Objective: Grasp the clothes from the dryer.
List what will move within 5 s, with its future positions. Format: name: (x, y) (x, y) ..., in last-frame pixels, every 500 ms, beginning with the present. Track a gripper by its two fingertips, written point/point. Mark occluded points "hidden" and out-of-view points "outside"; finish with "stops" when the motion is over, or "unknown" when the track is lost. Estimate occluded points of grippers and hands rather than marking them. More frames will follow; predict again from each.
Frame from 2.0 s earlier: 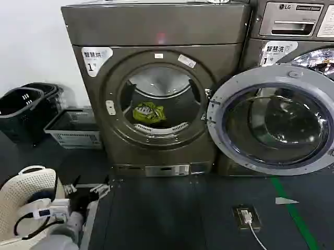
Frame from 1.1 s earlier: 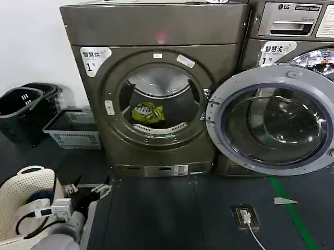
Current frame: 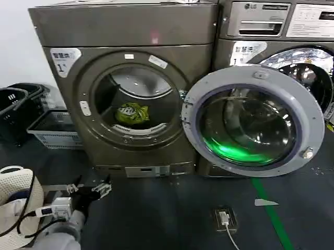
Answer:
yellow-green printed garment: (132, 114) (128, 114) (127, 114) (126, 117) (125, 120) (124, 124) (123, 129) (124, 133) (124, 139) (124, 146) (125, 153)
left gripper: (81, 175)/(110, 174) (83, 174)/(111, 174) (85, 173)/(113, 173) (85, 173)/(114, 173) (87, 173)/(114, 173) (88, 173)/(115, 173) (89, 172)/(116, 173) (88, 173)/(116, 173) (89, 174)/(116, 174) (90, 173)/(118, 174) (93, 171)/(121, 172)

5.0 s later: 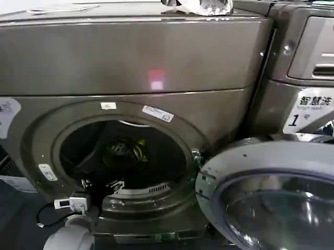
yellow-green printed garment: (125, 153) (123, 161) (122, 165) (121, 169) (121, 172) (121, 172) (121, 172) (122, 172) (124, 171) (126, 169) hidden
left gripper: (93, 171)/(121, 172) (95, 171)/(122, 171) (100, 165)/(126, 167) (105, 160)/(130, 162) (108, 157)/(132, 159) (105, 159)/(129, 161) (103, 162)/(127, 162) (108, 165)/(125, 164) (122, 165)/(128, 165) (129, 164)/(133, 165) (121, 155)/(125, 156)

